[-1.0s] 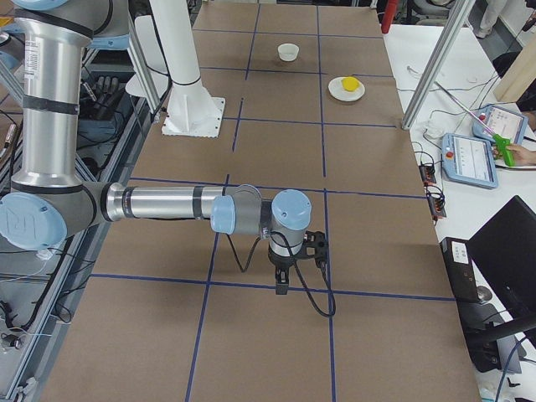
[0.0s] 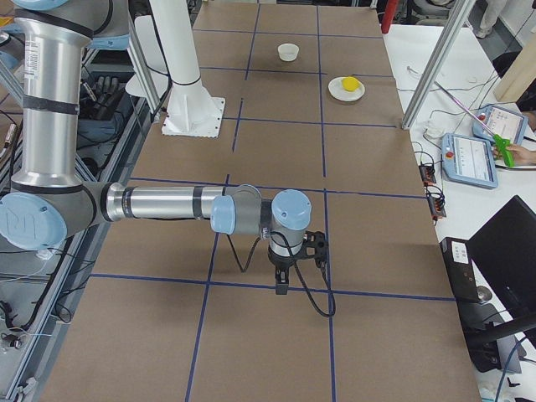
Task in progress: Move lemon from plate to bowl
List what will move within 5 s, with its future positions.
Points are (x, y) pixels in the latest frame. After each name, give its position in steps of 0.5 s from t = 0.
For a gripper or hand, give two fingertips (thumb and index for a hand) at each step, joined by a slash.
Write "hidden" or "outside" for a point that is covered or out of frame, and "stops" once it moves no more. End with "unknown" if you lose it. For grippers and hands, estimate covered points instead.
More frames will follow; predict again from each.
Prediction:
yellow lemon: (350, 84) (350, 84) (350, 84) (350, 84) (350, 84) (350, 84) (350, 84) (350, 84) (350, 75) (347, 65) (327, 53)
right gripper: outside outside (322, 38)/(327, 30) (331, 54)/(336, 46) (341, 69)/(344, 61) (349, 84)/(351, 75) (348, 89)/(349, 81) (348, 89)/(349, 82) (349, 80)/(350, 73) (346, 69)/(347, 63) (325, 57)/(326, 51)
human hand: (506, 147)/(493, 149) (506, 148)/(493, 149) (506, 148)/(493, 150) (506, 148)/(494, 150) (506, 148)/(494, 150) (507, 148)/(496, 150) (512, 148)/(507, 150) outside outside outside outside

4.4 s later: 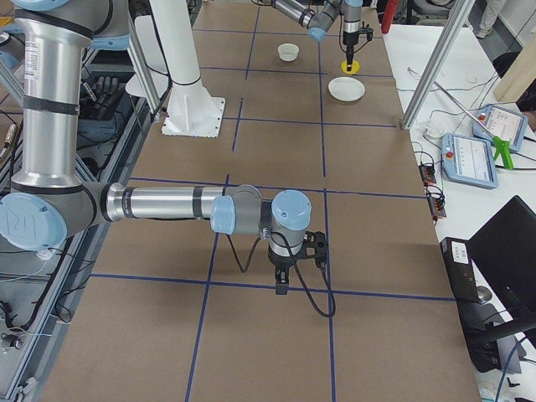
yellow lemon: (350, 66) (330, 54) (309, 43) (296, 38) (292, 43) (289, 47) stops
right gripper: (349, 70)/(350, 64) (328, 59)/(329, 53) (308, 47)/(308, 41) (295, 41)/(295, 35) (292, 42)/(293, 35) (289, 43)/(290, 36) outside outside outside outside outside

